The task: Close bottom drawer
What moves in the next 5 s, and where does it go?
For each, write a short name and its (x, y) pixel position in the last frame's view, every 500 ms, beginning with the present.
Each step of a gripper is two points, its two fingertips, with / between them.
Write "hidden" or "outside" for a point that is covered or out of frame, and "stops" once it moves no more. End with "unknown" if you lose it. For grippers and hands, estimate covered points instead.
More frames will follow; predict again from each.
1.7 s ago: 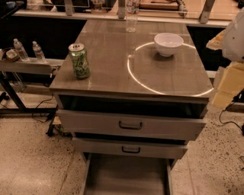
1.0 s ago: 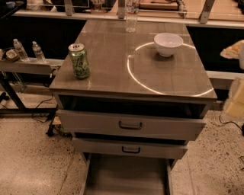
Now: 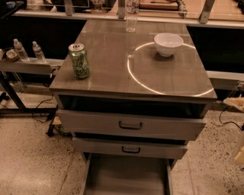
robot gripper with yellow fingers: (224, 101)/(233, 161) (215, 108)/(226, 168) (205, 119)/(215, 177) (195, 132)/(202, 186) (184, 145)/(189, 193) (179, 150)/(186, 193) (174, 158)/(181, 193) (169, 166)/(176, 193) (168, 172)/(174, 193) (167, 178)/(173, 193) (165, 183)/(171, 193)

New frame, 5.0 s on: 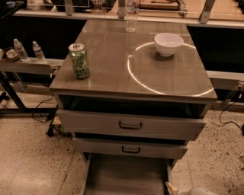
gray drawer with black handle: (127, 180) (127, 180) (127, 178) (128, 174) (128, 172) stops
robot gripper with yellow fingers: (165, 183)/(171, 193) (162, 185)/(167, 193) (159, 189)/(162, 193) (157, 191)/(157, 193) (155, 187)/(155, 190) (156, 184)/(155, 187) (164, 180)/(164, 191) (170, 183)/(171, 193) (170, 192)/(171, 193) (170, 193)/(171, 193) (168, 193)/(169, 193)

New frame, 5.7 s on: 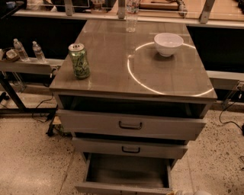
gray drawer with black handle: (128, 172) (128, 168) (128, 164) (129, 161) (129, 157) stops
robot gripper with yellow fingers: (166, 193)/(167, 193) (163, 188)/(163, 189) (159, 181)/(159, 183) (155, 174)/(155, 177) (154, 168)/(154, 172) (155, 167)/(155, 171) (155, 168)/(155, 171) (157, 170)/(157, 173) (158, 173)/(158, 177) (159, 174)/(159, 178) (157, 171)/(157, 174)

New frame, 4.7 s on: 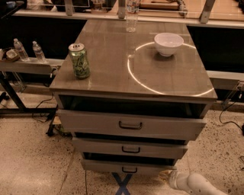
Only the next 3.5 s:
robot gripper with yellow fingers: (159, 173)/(159, 177) (157, 170)/(157, 173) (156, 168)/(156, 171) (157, 166)/(157, 169) (162, 171)/(162, 175) (170, 178)/(170, 182) (181, 184)/(181, 187) (189, 183)/(189, 187)

